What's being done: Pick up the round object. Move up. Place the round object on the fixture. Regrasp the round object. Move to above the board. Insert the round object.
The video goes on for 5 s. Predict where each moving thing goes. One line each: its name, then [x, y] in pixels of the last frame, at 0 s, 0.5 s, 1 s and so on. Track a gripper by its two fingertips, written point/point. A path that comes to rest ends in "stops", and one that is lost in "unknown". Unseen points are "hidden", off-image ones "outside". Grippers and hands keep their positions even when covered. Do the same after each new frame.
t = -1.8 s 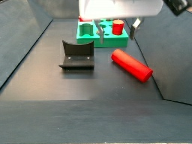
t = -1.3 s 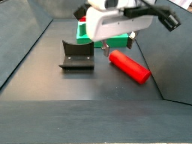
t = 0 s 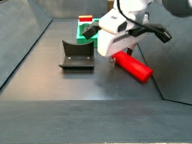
long red cylinder: [132, 65] [131, 66] [132, 64] [131, 64] [132, 57] [135, 46] [140, 31] [145, 15] [124, 15] [100, 16] [86, 15]
gripper: [113, 66]/[127, 57] [115, 66]/[124, 61] [117, 64]/[123, 61] [116, 64]/[122, 60] [117, 58]/[123, 54] [118, 48]/[125, 44] [120, 35]/[127, 32] [123, 21]/[130, 18] [108, 18]/[118, 17] [92, 17]/[104, 17] [80, 16]/[91, 18]

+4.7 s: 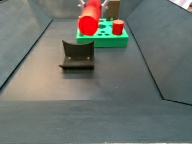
long red cylinder: [90, 16] [83, 15] [75, 15] [77, 17] [78, 18] [78, 29] [78, 41] [77, 44] stops
gripper: [87, 17]/[98, 18] [76, 13]/[87, 15] [72, 11]/[83, 12] [73, 9]/[84, 9] [73, 8]/[84, 8] [74, 21]/[84, 21] [71, 34]/[88, 35] [67, 23]/[89, 23] [65, 6]/[89, 6] outside outside

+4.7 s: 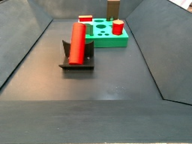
long red cylinder: [77, 44] [77, 44] [77, 44] [77, 44] [77, 44] [77, 44] [77, 44] [77, 44] [79, 44] [75, 34] [68, 14]
gripper: outside outside outside outside outside outside [64, 2]/[89, 0] [67, 22]/[90, 20] [72, 35]/[85, 34] [69, 23]/[79, 23] [63, 5]/[74, 6]

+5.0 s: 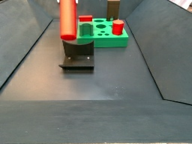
long red cylinder: [68, 14] [64, 1] hidden hidden hidden hidden hidden hidden [106, 11] [103, 11] [103, 11]
gripper: [63, 5]/[74, 6] outside outside outside outside outside outside outside outside outside [98, 0]/[106, 0]

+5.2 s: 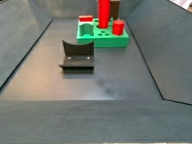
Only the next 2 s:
long red cylinder: [104, 11] [102, 12] [101, 12] [103, 15] [105, 19]
gripper: [99, 0]/[108, 0] outside/[109, 0] outside/[104, 0] [101, 5]/[109, 5] [101, 11]/[109, 11]

